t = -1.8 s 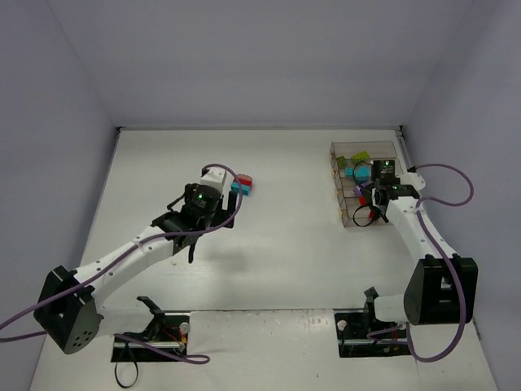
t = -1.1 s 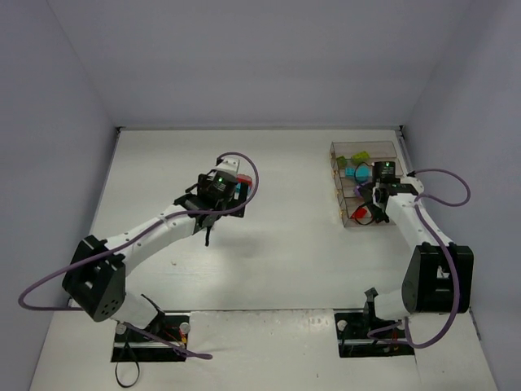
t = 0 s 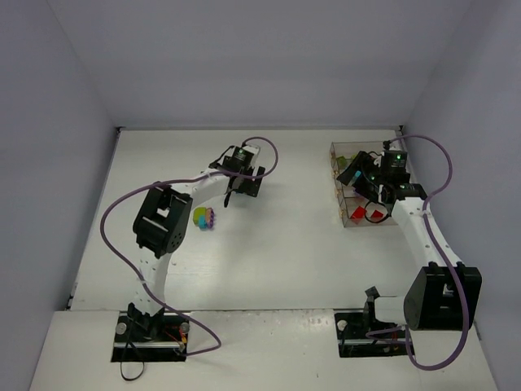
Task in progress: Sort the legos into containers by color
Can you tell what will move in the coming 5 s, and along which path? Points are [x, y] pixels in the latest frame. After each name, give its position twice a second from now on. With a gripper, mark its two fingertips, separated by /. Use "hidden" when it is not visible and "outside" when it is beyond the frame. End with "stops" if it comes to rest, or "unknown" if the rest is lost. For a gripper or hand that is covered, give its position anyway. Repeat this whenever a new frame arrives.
long red lego brick: hidden hidden hidden hidden [256, 185] [256, 189] [256, 195] [255, 198] [269, 191] [284, 187] [289, 189]
long teal lego brick: [241, 189] [243, 189] [244, 189] hidden [247, 189] [248, 193] [249, 198] [249, 200] [250, 206] [249, 210] [253, 221]
rounded purple lego piece: hidden hidden hidden hidden [261, 182] [262, 187] [262, 193] [261, 195] [275, 188] [289, 185] [295, 187]
robot's left gripper: [231, 185]/[253, 192] [233, 186]/[256, 187] [234, 187]/[252, 188] [234, 190]/[251, 194] [249, 180]/[261, 193] [251, 185]/[261, 202] [252, 186]/[261, 203] [252, 188]/[260, 206] [254, 192]/[262, 209] [249, 201]/[257, 217] [255, 217]/[264, 230]
robot's right gripper: [339, 178]/[357, 190] [338, 180]/[356, 192] [337, 183]/[355, 194] [332, 185]/[349, 195] [290, 179]/[304, 184] [264, 185]/[278, 188] [260, 189]/[266, 190] [260, 191]/[267, 192] [266, 194]/[272, 194] [290, 182]/[296, 183] [295, 186]/[302, 188]

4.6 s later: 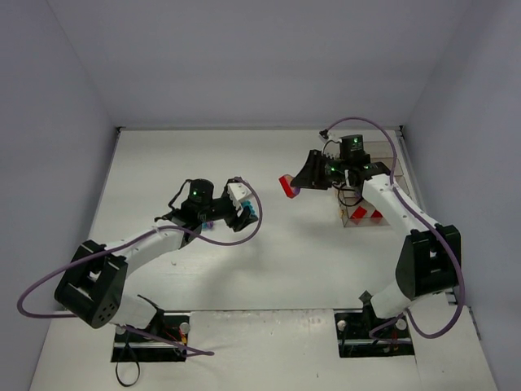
long red lego brick: [287, 187] [290, 190] [291, 191] [286, 186] [279, 173] [276, 172] [273, 175] [272, 175] [273, 174] [268, 179] [262, 186]
long teal lego brick: [248, 210] [255, 225] stops
rounded purple lego piece: [292, 185] [296, 188] [297, 190] [292, 184] [284, 170] [280, 167] [277, 169] [276, 169] [277, 169] [297, 160] [354, 157]
robot's left gripper: [249, 201]/[257, 217] [255, 222]/[264, 234] [252, 213]/[268, 229] [253, 177]/[269, 191] [261, 171]/[271, 183] [267, 164]/[274, 173] [270, 163]/[275, 169] [270, 166]/[274, 171] [272, 167]/[274, 171] [266, 174]/[267, 177] [260, 181]/[263, 184]
robot's right gripper: [292, 183]/[299, 185] [295, 187]/[302, 188] [296, 188]/[303, 189] [292, 183]/[298, 183] [287, 170]/[291, 167] [283, 171]/[285, 167] [279, 172]/[282, 168] [279, 172]/[282, 168] [281, 171]/[284, 167] [302, 162]/[305, 158] [355, 157]/[362, 161]

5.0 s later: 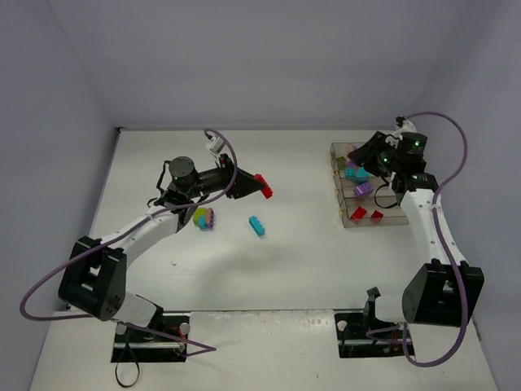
long red lego brick: [263, 186] [251, 197] [246, 202] [246, 204] [250, 184] [260, 180] [269, 178] [270, 180] [285, 178] [367, 185] [376, 204]
rounded purple lego piece: [353, 156] [380, 184] [379, 190] [379, 193] hidden hidden hidden hidden hidden hidden [379, 193]
robot's left gripper: [261, 180]/[264, 183] [248, 191]/[253, 195] [244, 196]/[249, 200] [244, 198]/[249, 202] [245, 179]/[251, 179] [263, 175]/[268, 173] [266, 176]/[272, 173] [266, 178]/[272, 175] [244, 181]/[265, 176] [204, 193]/[229, 192] [196, 202]/[224, 203]
robot's right gripper: [349, 154]/[356, 158] [381, 178]/[387, 186] [381, 183]/[386, 192] [374, 176]/[383, 189] [315, 160]/[330, 160] [275, 183]/[288, 173] [269, 185]/[280, 176] [269, 182]/[273, 178] [284, 178]/[290, 176] [369, 186]/[375, 192] [376, 200]/[380, 207]

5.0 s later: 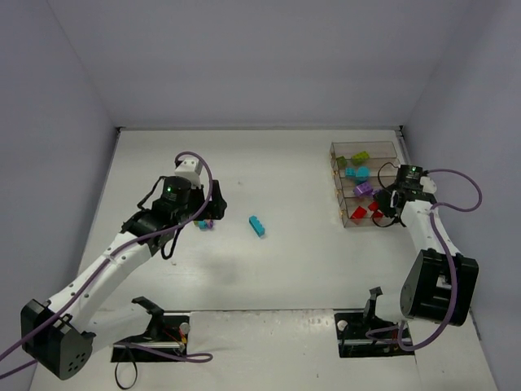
long teal lego brick: [257, 226] [257, 226] [257, 226] [257, 226] [257, 226] [268, 214] [350, 171] [373, 165] [380, 167] [381, 173] [381, 177]
robot's left gripper: [196, 202]/[224, 203] [196, 202]/[224, 203] [193, 204]/[221, 205] [181, 208]/[210, 206] [175, 219]/[204, 216] [177, 220]/[206, 217] [180, 221]/[209, 217] stops
robot's right gripper: [376, 200]/[380, 207] [373, 202]/[380, 214] [347, 172]/[372, 189] [271, 196]/[293, 190] [247, 225]/[260, 217] [261, 214]/[267, 211] [357, 159]/[362, 164] [375, 161]/[378, 167] [385, 164]/[388, 171] [383, 157]/[389, 170] [346, 130]/[369, 145]

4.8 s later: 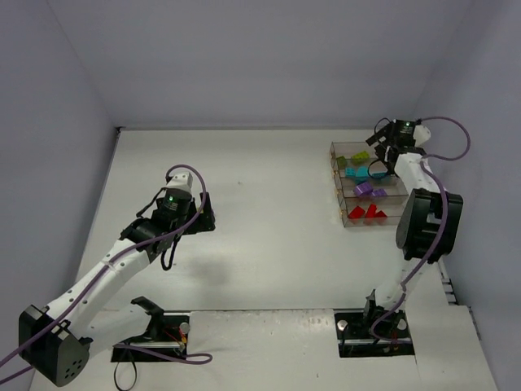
small teal lego brick: hidden hidden hidden [203, 223] [203, 223] [203, 223] [203, 223] [207, 221] [208, 221] [215, 218] [220, 216]
purple and orange lego piece: [210, 218] [210, 218] [210, 218] [210, 218] [210, 218] [210, 218] [211, 218] [214, 216] [216, 217] [222, 213] [235, 209]
robot's left gripper: [183, 221]/[212, 218] [182, 213]/[211, 217] [187, 210]/[211, 217] [191, 209]/[213, 206] [195, 211]/[217, 208] [190, 215]/[212, 212] [194, 215]/[211, 213] [198, 215]/[214, 212] [199, 218]/[217, 215] [203, 217]/[220, 214] [226, 202]/[240, 204]
robot's right gripper: [370, 144]/[386, 163] [336, 137]/[359, 145] [314, 161]/[331, 160] [309, 170]/[328, 170] [307, 173]/[327, 172] [306, 176]/[325, 175] [303, 178]/[322, 177] [296, 183]/[316, 182] [294, 185]/[313, 184] [292, 186]/[312, 185] [283, 189]/[300, 187]

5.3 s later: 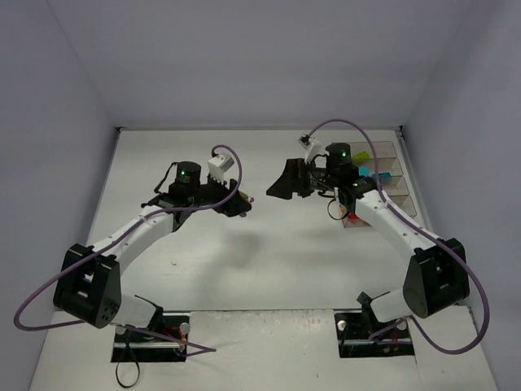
lime green lego brick: [242, 198] [251, 196] [252, 194] [252, 193] [251, 195] stops
purple and orange lego piece: [247, 207] [255, 207] [255, 204] [255, 204] [255, 205] [257, 206] [259, 212] [258, 211] [259, 210] [266, 209] [283, 203]
robot's left gripper: [238, 199]/[249, 206] [249, 196]/[258, 205] [249, 194]/[259, 203] [250, 191]/[260, 200] [246, 191]/[261, 204] [237, 189]/[249, 202] [244, 196]/[250, 210] [250, 200]/[253, 211] [252, 204]/[253, 209] stops
robot's right gripper: [267, 192]/[282, 188] [258, 196]/[269, 193] [258, 196]/[265, 194] [258, 195]/[262, 194] [257, 197]/[261, 196] [259, 201]/[263, 198] [261, 206]/[264, 202] [260, 204]/[262, 200] [261, 204]/[263, 199] [269, 210]/[271, 205] [302, 185]/[308, 183]

